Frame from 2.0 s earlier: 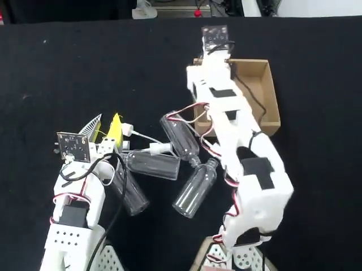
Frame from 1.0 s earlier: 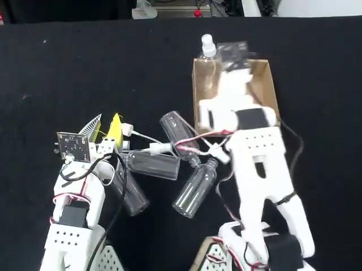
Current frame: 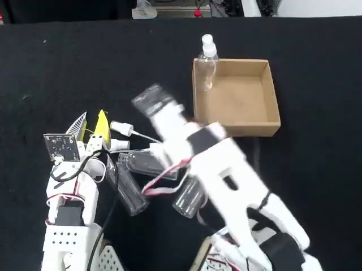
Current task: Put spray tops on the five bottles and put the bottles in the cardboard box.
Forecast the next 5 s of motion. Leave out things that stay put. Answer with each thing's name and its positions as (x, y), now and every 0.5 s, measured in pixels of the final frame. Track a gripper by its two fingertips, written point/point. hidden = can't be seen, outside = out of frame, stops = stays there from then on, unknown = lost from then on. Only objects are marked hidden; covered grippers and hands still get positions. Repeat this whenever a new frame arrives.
clear plastic bottle: (196, 189) (196, 189) (197, 189) (200, 192) (202, 191) (208, 185) (231, 183) (237, 189) (241, 197) (241, 198) (243, 195)
right gripper: (172, 151)/(193, 137) (196, 162)/(222, 158) (193, 175)/(218, 175) (193, 178)/(215, 182) (195, 177)/(216, 180) (197, 172)/(218, 171) (219, 183)/(236, 171) (259, 188)/(273, 171) (256, 191)/(265, 169) (247, 204)/(245, 181) (245, 205)/(241, 186)

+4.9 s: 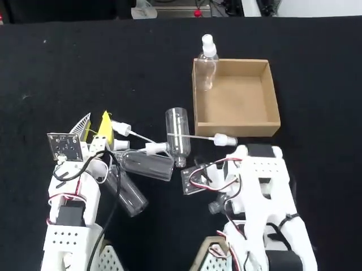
clear plastic bottle: (240, 198) (253, 187) (320, 182) (323, 186) (326, 184) (330, 182) (331, 180) (330, 180) (328, 181) (329, 173) (335, 156)
right gripper: (243, 207)/(238, 188) (252, 196)/(255, 177) (314, 190)/(326, 174) (317, 194)/(330, 177) (321, 194)/(335, 176) (320, 192)/(339, 172) (319, 188)/(340, 170) (319, 188)/(339, 171) (319, 188)/(336, 173) (320, 178)/(337, 167) (325, 157)/(346, 156)

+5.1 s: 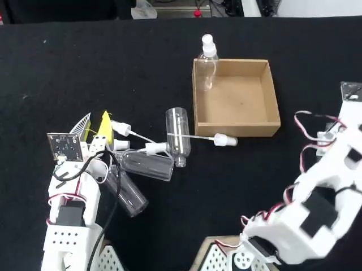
clear plastic bottle: (337, 154) (335, 146) (337, 139) (332, 144) (331, 149) (333, 155) (333, 158) (333, 158) (333, 158) (333, 158) hidden
right gripper: (326, 155)/(347, 155) (326, 138)/(347, 145) (328, 120)/(351, 131) (325, 125)/(347, 137) (325, 131)/(352, 147) (325, 134)/(358, 157) (323, 139)/(360, 165) (328, 134)/(361, 164) (340, 129)/(361, 159) (337, 136)/(361, 164) (333, 140)/(361, 166)

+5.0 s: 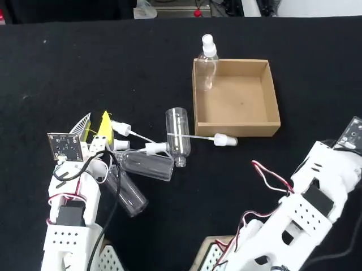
right gripper: (333, 141)/(361, 166) (331, 145)/(359, 168) (326, 146)/(354, 165) (324, 147)/(353, 165) (322, 148)/(351, 165) (321, 148)/(351, 165) (321, 148)/(350, 165) (321, 148)/(350, 165) (322, 147)/(348, 163) (322, 147)/(347, 161) (322, 144)/(344, 157)

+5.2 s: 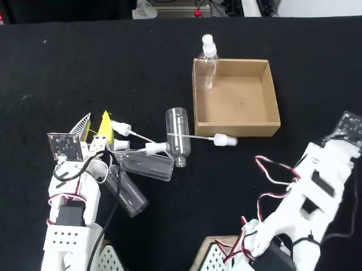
clear plastic bottle: (329, 157) (298, 150) (231, 139) (186, 126) (164, 140) (174, 143) (185, 146) stops
clear plastic bottle: (144, 164) (144, 164) (144, 164) (144, 164) (144, 164) (144, 164) (144, 164) (144, 164) (144, 164) (142, 171) (141, 175)
clear plastic bottle: (124, 189) (124, 189) (124, 189) (124, 189) (124, 189) (124, 189) (124, 189) (124, 189) (124, 189) (122, 190) (116, 192)
white spray top with tube: (135, 136) (135, 136) (135, 136) (135, 136) (135, 136) (135, 136) (135, 136) (135, 136) (136, 137) (136, 140) (128, 133)
left gripper: (90, 112)/(106, 111) (90, 112)/(106, 111) (89, 112)/(104, 110) (85, 112)/(100, 110) (85, 112)/(100, 110) (84, 114)/(98, 113) (83, 116)/(96, 117) (87, 123)/(99, 120) (97, 132)/(107, 124) (110, 129)/(119, 120) (109, 118)/(117, 109)
right gripper: (322, 142)/(343, 155) (288, 139)/(312, 148) (219, 133)/(244, 129) (171, 126)/(196, 112) (148, 144)/(171, 125) (158, 146)/(183, 128) (169, 149)/(194, 131) stops

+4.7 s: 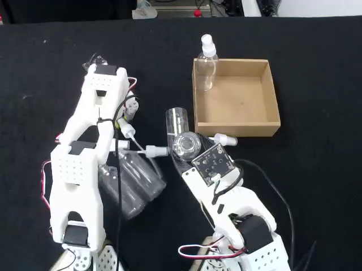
clear plastic bottle: (120, 191) (114, 193) (107, 195) (103, 196) stops
white spray top with tube: (136, 141) (124, 128) (111, 115) (106, 116) (126, 109) (143, 102) (168, 97) (183, 98) (184, 103) (185, 107) (186, 110)
left gripper: (116, 126)/(123, 118) (105, 112)/(113, 104) (94, 97)/(103, 89) (92, 95)/(103, 88) (111, 81)/(126, 77) (130, 73)/(148, 74) (157, 70)/(177, 79) (175, 74)/(194, 83) (178, 80)/(197, 89) (180, 85)/(199, 94) (181, 90)/(200, 99)

